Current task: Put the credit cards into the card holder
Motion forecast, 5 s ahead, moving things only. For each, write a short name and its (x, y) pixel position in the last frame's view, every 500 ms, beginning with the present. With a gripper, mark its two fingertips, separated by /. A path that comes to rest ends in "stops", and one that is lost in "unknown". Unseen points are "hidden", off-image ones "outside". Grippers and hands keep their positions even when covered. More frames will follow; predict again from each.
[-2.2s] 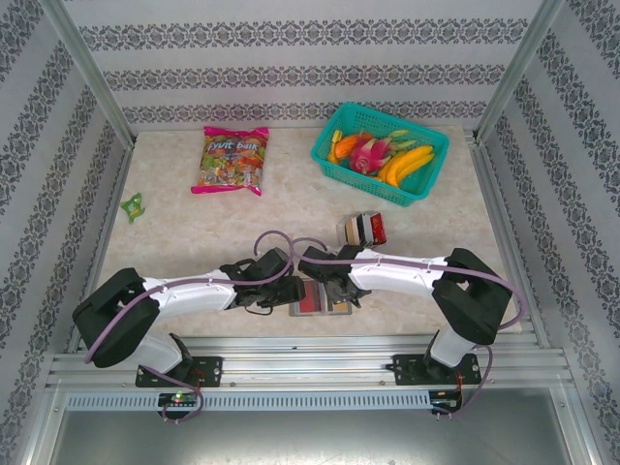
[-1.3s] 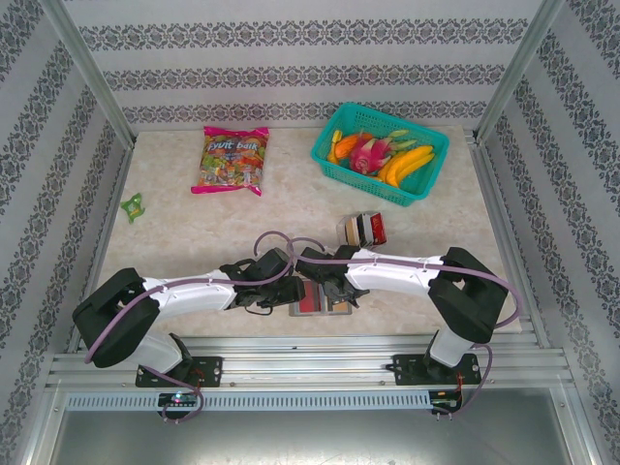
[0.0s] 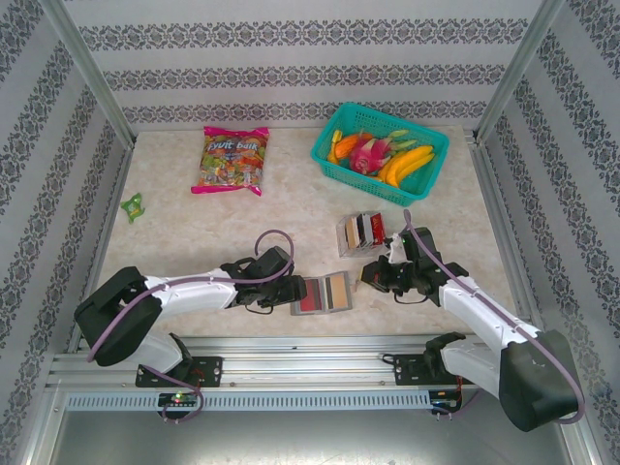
grey card holder wallet: (321, 294) (317, 296) (332, 294) (328, 290) (320, 286) (318, 283) (321, 283) stops
orange card with black stripe: (336, 292) (332, 297) (348, 296) (340, 292) (328, 287) hidden hidden hidden hidden hidden hidden
robot's left gripper: (282, 297)/(302, 293) (283, 297)/(299, 293) (303, 292)/(311, 290) (317, 285)/(325, 282) (308, 280)/(309, 280) (307, 276)/(309, 277) (317, 286)/(334, 287) (293, 269)/(306, 267) (301, 282)/(315, 280) (307, 285)/(319, 284) (309, 285)/(320, 283)
robot's right gripper: (359, 278)/(360, 278) (354, 289)/(354, 289) (349, 292)/(349, 292) (348, 288)/(348, 289) (348, 283)/(349, 283) (337, 270)/(338, 270) (343, 271)/(344, 271) (344, 271)/(344, 272) (343, 271)/(343, 271) (336, 272)/(336, 273) (330, 275)/(331, 275)

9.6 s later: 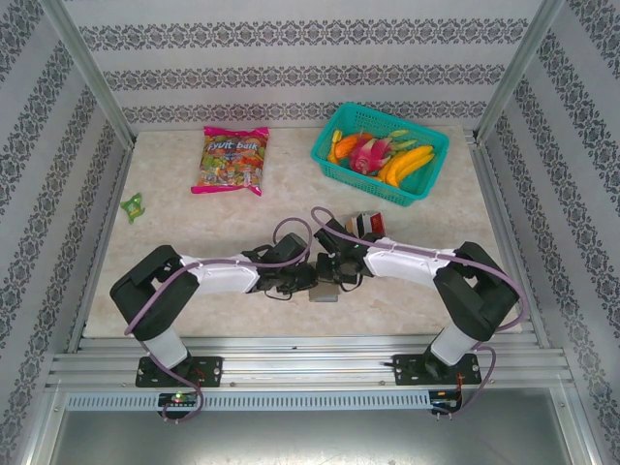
robot's left gripper: (307, 284)/(315, 282) (305, 284)/(314, 282) (308, 284)/(317, 282) (309, 285)/(317, 283) (309, 285)/(318, 283) (309, 285)/(318, 283) (310, 285)/(318, 283) (309, 285)/(318, 283) (285, 262)/(301, 260) (174, 228)/(211, 218) (179, 228)/(213, 226)
robot's right gripper: (325, 281)/(326, 281) (325, 279)/(326, 279) (332, 278)/(333, 278) (330, 274)/(331, 274) (328, 275)/(329, 275) (328, 277)/(329, 277) (328, 279)/(329, 279) (331, 275)/(334, 275) (379, 228)/(404, 235) (422, 230)/(454, 238) (407, 220)/(439, 223)

